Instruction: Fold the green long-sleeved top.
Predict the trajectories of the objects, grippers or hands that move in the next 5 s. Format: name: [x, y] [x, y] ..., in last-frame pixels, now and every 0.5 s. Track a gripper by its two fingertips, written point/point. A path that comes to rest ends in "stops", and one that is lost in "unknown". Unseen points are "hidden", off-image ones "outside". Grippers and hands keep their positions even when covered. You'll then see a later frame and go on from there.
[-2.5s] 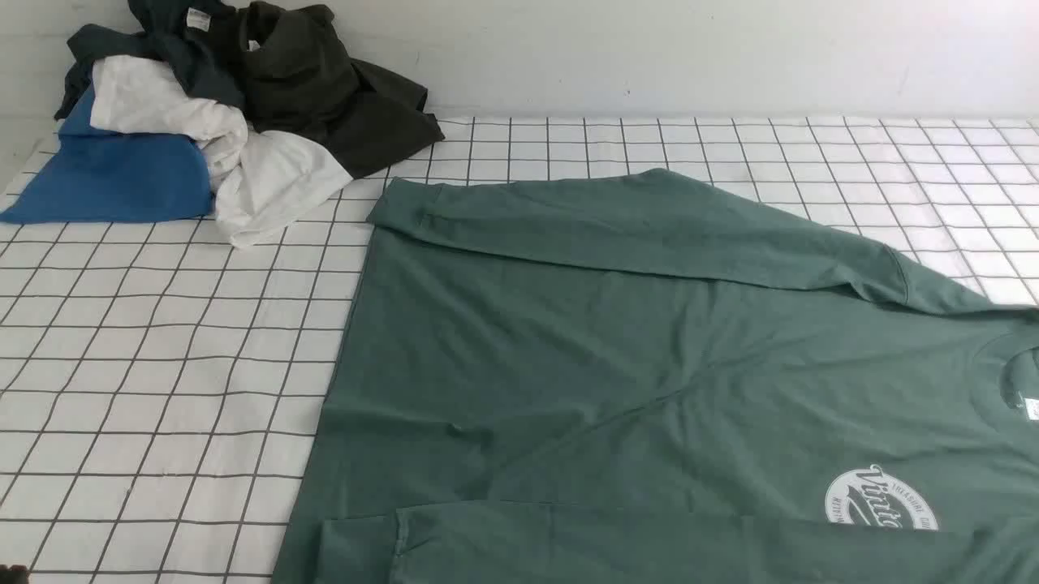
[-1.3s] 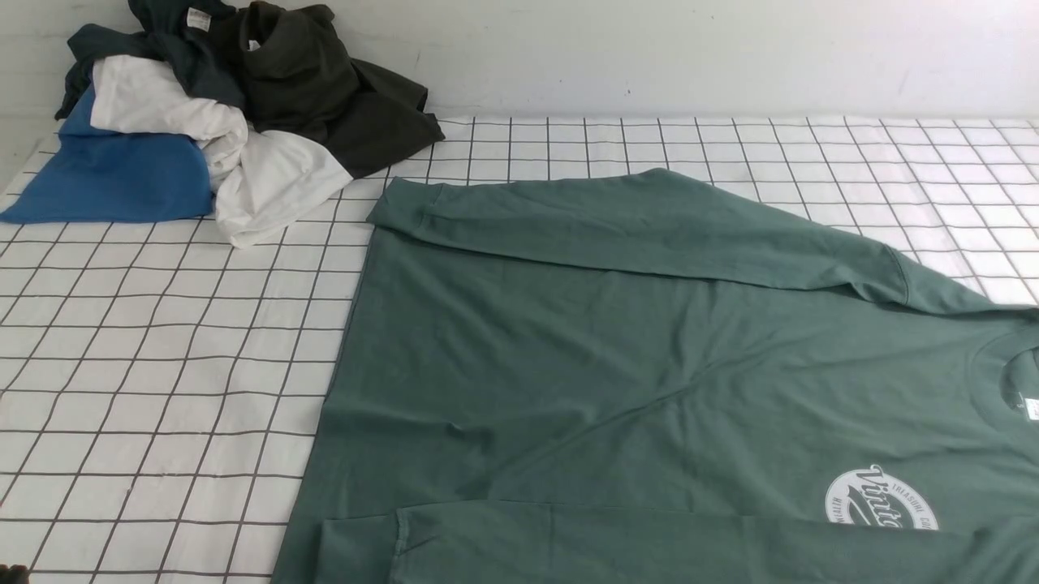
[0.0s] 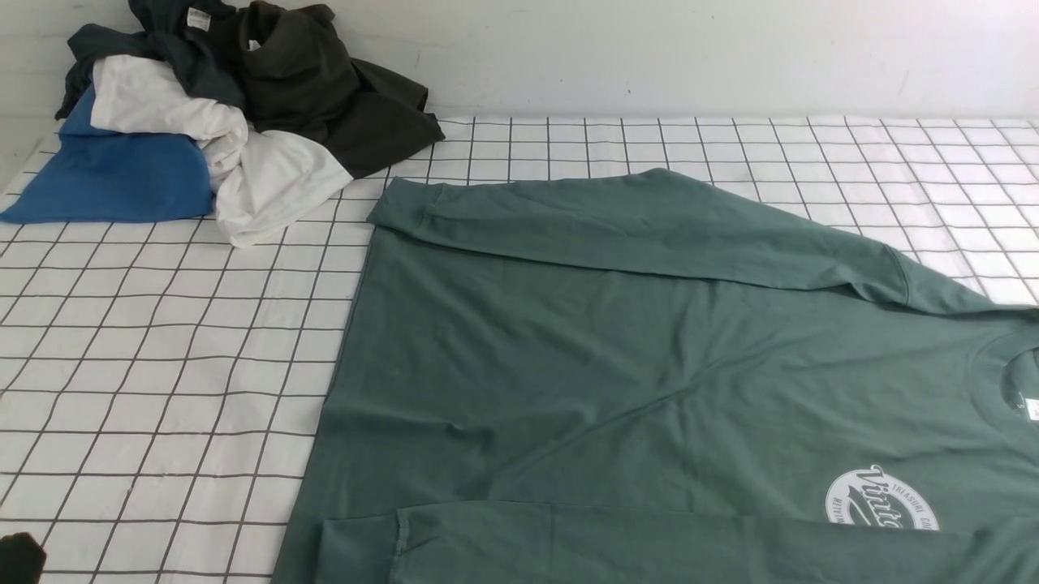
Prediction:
robot's left gripper: [25, 556]/[25, 555] [51, 512]/[51, 512] [75, 481]/[75, 481] [146, 486]/[147, 487] [305, 556]/outside [335, 539]/[393, 567] [360, 552]/[368, 555] [370, 416]/[374, 418] [341, 306]/[346, 308] [341, 235]/[401, 254] [350, 215]/[398, 218]
robot's right gripper: outside outside outside outside [943, 532]/[943, 532] [938, 516]/[938, 516] [934, 506]/[934, 506] [928, 489]/[928, 489] [936, 480]/[936, 480] [935, 427]/[935, 427] [888, 355]/[888, 355]

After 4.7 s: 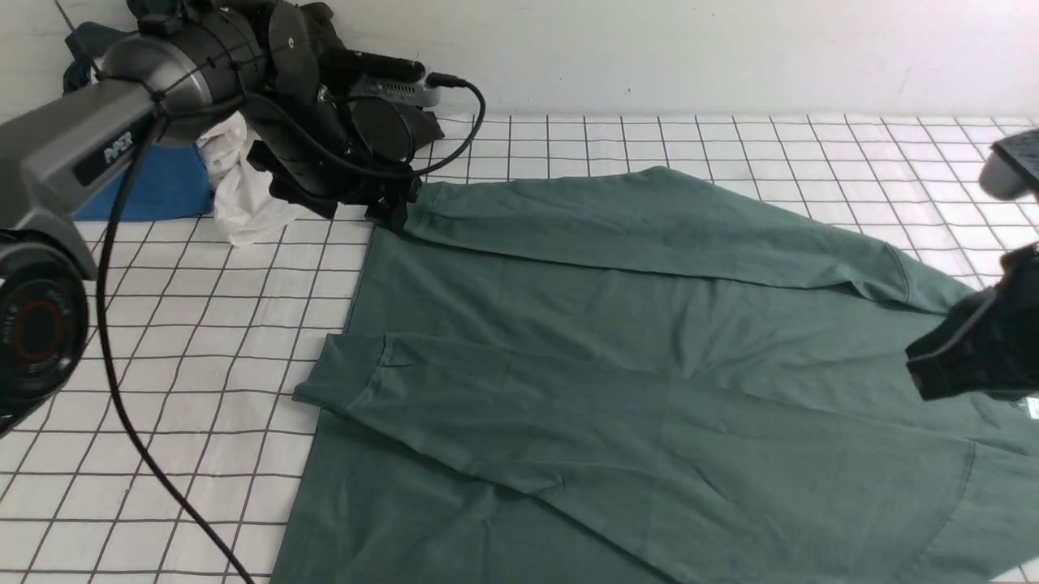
robot's left gripper: [340, 208]/[398, 222] [359, 215]/[404, 214] [374, 211]/[392, 210] [383, 151]/[384, 151] [314, 202]/[315, 202] [263, 388]/[268, 390] [273, 428]/[323, 458] outside outside outside outside
robot's right gripper: [922, 365]/[922, 365] [875, 372]/[875, 372] [869, 381]/[869, 381] [869, 381]/[869, 381] [914, 350]/[914, 350] [920, 360]/[920, 360] [856, 477]/[856, 477] outside outside stops

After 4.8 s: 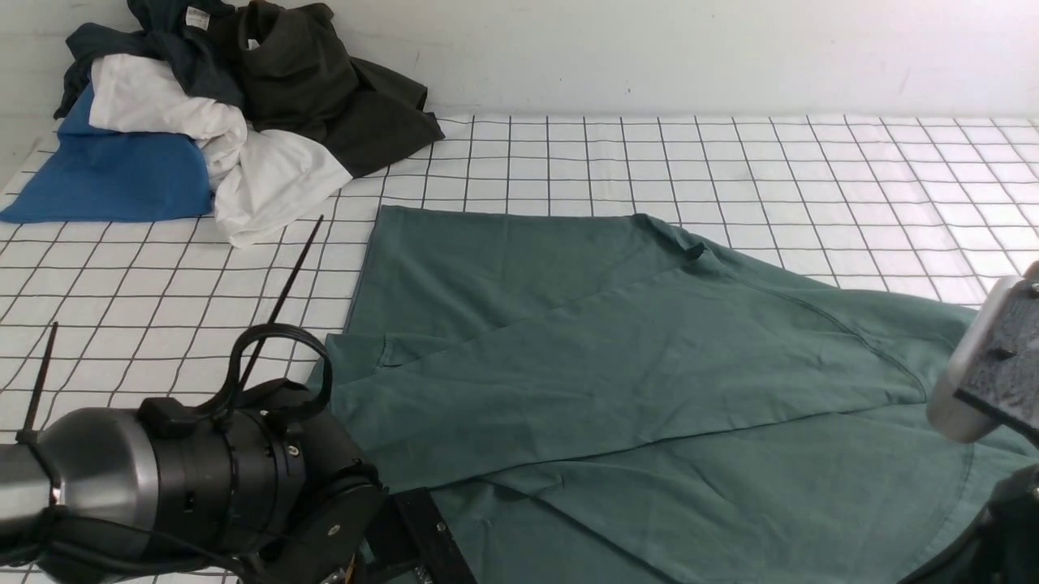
green long-sleeved top: [646, 419] [646, 419] [624, 427] [569, 450] [558, 454] [558, 454] [558, 454] [541, 406] [547, 352] [550, 337] [542, 346]
robot's left gripper: outside outside outside outside outside outside outside [177, 454]/[179, 456] [198, 252]/[200, 254] [251, 227]/[254, 229] [202, 193]/[246, 219]
robot's right gripper: outside outside outside outside/[932, 559] outside outside outside [883, 410]/[885, 407] [827, 295]/[828, 293] [777, 274]/[779, 272] [822, 234]/[853, 216]

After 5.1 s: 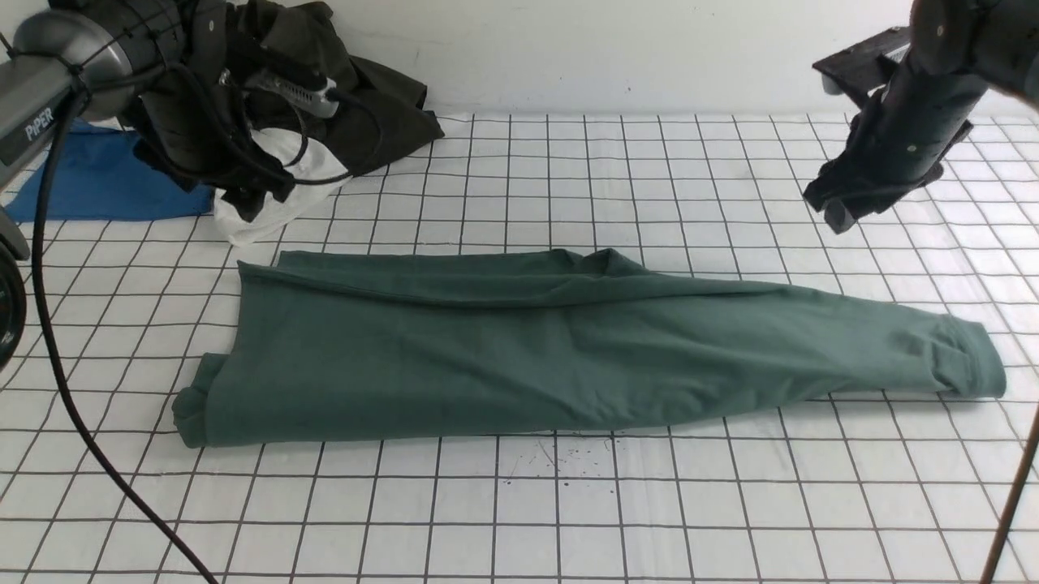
green long-sleeved top: [541, 347] [541, 347] [541, 347] [551, 346] [659, 333] [624, 338] [600, 345] [600, 350] stops
robot's left gripper: [198, 183]/[249, 210] [365, 226]/[377, 232] [403, 245]/[403, 245] [403, 245]/[403, 245] [371, 206]/[371, 206] [224, 76]/[224, 76] [252, 46]/[252, 46] [317, 152]/[317, 152] [142, 339]/[142, 339] [39, 532]/[39, 532] outside
robot's right gripper: [832, 226]/[867, 208] [903, 280]/[948, 272] [928, 376]/[985, 388] [962, 370]/[975, 371] outside [531, 184]/[536, 182] [455, 204]/[503, 176] [692, 155]/[706, 146] [917, 215]/[917, 215] outside outside

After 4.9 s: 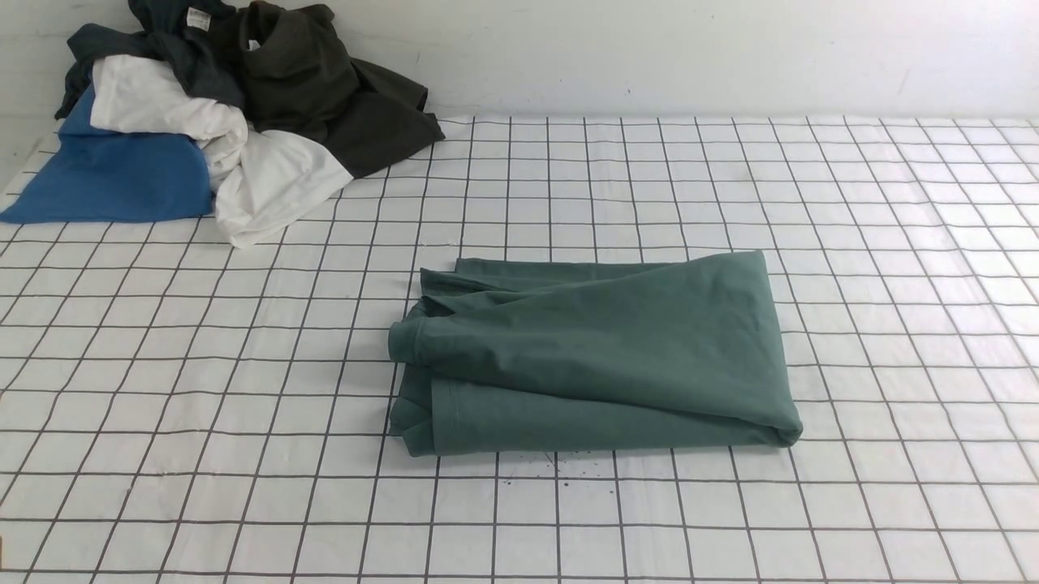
robot's left gripper: outside outside outside outside outside outside [0, 547]/[0, 547] [17, 527]/[17, 527] [41, 582]/[41, 582] stops

